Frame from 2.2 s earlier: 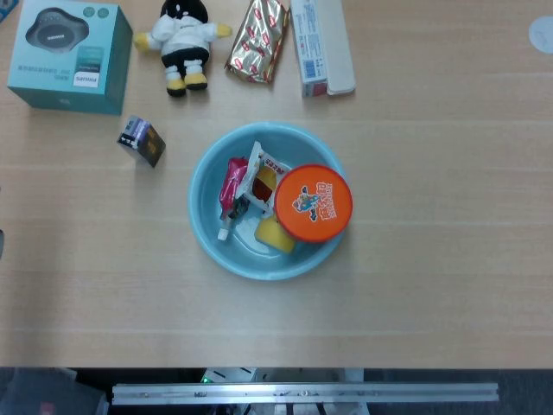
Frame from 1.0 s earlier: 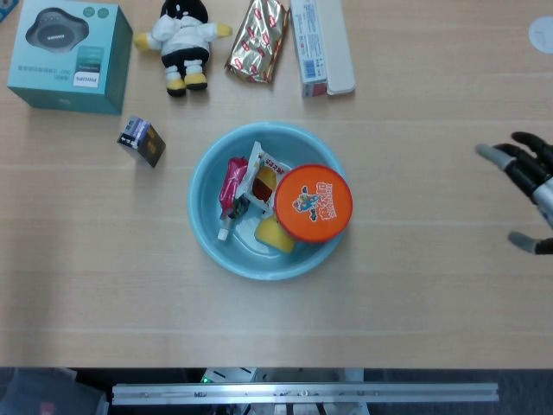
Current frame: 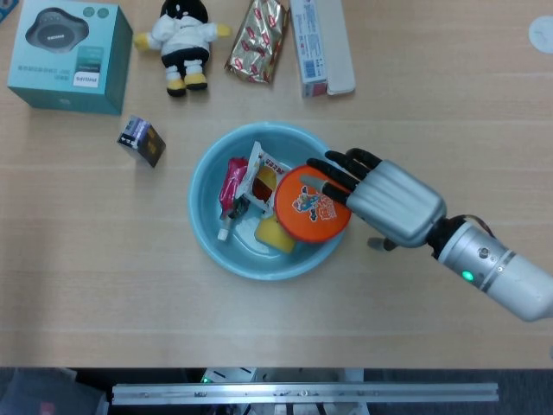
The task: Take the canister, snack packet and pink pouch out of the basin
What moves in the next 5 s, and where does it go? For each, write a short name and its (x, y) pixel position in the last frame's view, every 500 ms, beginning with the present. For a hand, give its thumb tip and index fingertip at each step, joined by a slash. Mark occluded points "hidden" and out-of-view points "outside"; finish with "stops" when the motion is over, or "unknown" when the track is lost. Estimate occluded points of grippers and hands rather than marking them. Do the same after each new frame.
canister with orange lid: (313, 203) (313, 203) (309, 201) (306, 200) (309, 196) (314, 191) (361, 138) (430, 105) (440, 117) (444, 131) (465, 134)
right robot hand: (370, 243)/(302, 178) (350, 240)/(281, 179) (338, 229)/(269, 173) (331, 227)/(263, 171) (336, 222)/(269, 165) (343, 216)/(278, 157) (383, 175)/(328, 93) (443, 145)/(405, 58) (449, 153)/(413, 73) (452, 165)/(412, 86) (450, 179)/(401, 96)

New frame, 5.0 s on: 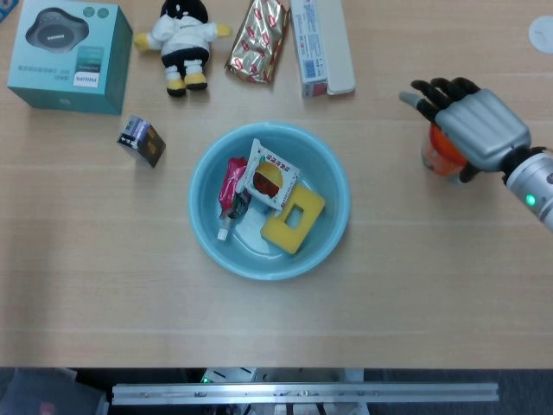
white snack packet: (269, 176) (269, 176) (269, 176) (269, 176) (273, 180) (291, 195) (301, 197) (301, 188) (330, 145) (380, 105) (400, 105)
pink spouted pouch: (233, 194) (233, 194) (233, 194) (233, 194) (237, 197) (253, 210) (264, 211) (267, 207) stops
blue plastic basin: (269, 201) (269, 201) (269, 201) (269, 201) (271, 203) (281, 211) stops
yellow sponge with hole: (293, 218) (293, 218) (293, 218) (293, 218) (295, 221) (303, 230) stops
right robot hand: (450, 179)/(401, 96) (372, 203)/(305, 137) (324, 210)/(256, 155) (291, 213)/(225, 166) (290, 214)/(234, 172) (300, 221)/(255, 184) (305, 217)/(271, 186) (305, 202)/(282, 177) (338, 157)/(316, 127) (389, 115)/(370, 84) (412, 107)/(389, 59)

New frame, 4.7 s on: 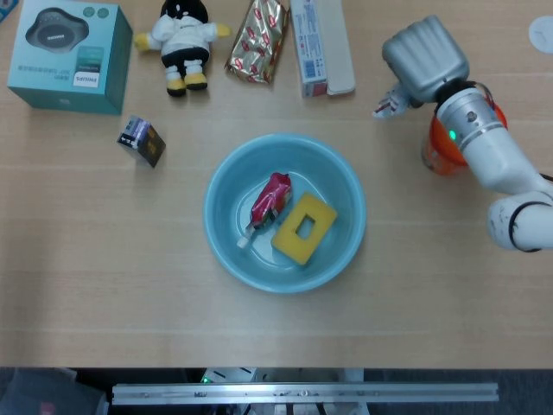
white snack packet: (400, 94) (399, 112) stops
pink spouted pouch: (269, 205) (269, 205) (269, 205) (269, 205) (269, 205) (269, 205) (268, 206) (266, 213) (270, 195) (336, 133) (354, 132)
right robot hand: (409, 103)/(392, 73) (415, 109)/(386, 50) (348, 163)/(303, 114) (314, 208)/(262, 169) (299, 232)/(241, 193) (299, 232)/(240, 188) (284, 227)/(242, 199) (281, 225)/(251, 206) (291, 206)/(260, 182) (356, 145)/(328, 109) (385, 132)/(346, 77)

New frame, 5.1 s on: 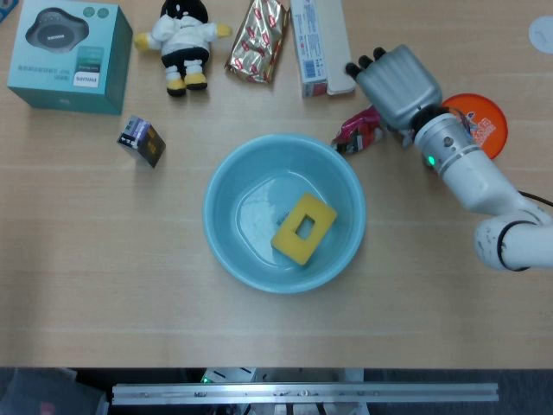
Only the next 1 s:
right robot hand: (391, 129)/(349, 71) (435, 114)/(404, 44) outside

